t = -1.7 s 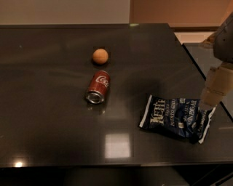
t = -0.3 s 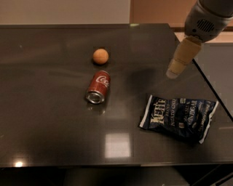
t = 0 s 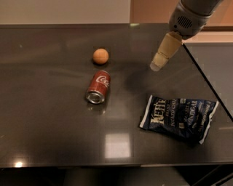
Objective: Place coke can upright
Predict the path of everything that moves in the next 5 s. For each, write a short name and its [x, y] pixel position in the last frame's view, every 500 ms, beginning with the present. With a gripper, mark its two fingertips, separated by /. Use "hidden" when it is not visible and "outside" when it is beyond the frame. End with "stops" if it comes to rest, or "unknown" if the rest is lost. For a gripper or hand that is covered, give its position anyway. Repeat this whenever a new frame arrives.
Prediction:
robot gripper: [154, 69]/[179, 41] [132, 64]/[164, 43] [115, 63]/[154, 46] [101, 66]/[145, 52] [97, 66]/[143, 52] [95, 67]/[140, 54] [82, 73]/[131, 61] [77, 77]/[127, 69] [77, 78]/[128, 73] [78, 80]/[128, 77] [79, 83]/[124, 81]

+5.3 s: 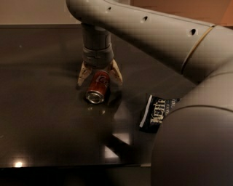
red coke can: [98, 87] [99, 86] [98, 80] [96, 73] [93, 70] [92, 67] [95, 62] [100, 63] [102, 66] stops
robot gripper: [79, 85]/[121, 84] [89, 86]/[112, 85] [87, 80]/[110, 79] [84, 73]/[108, 71] [80, 71]/[104, 67] [79, 68]/[100, 63] [83, 62]/[99, 55] [90, 63]/[102, 55] [93, 68]/[104, 57] [94, 72]/[105, 57] [94, 71]/[104, 56]

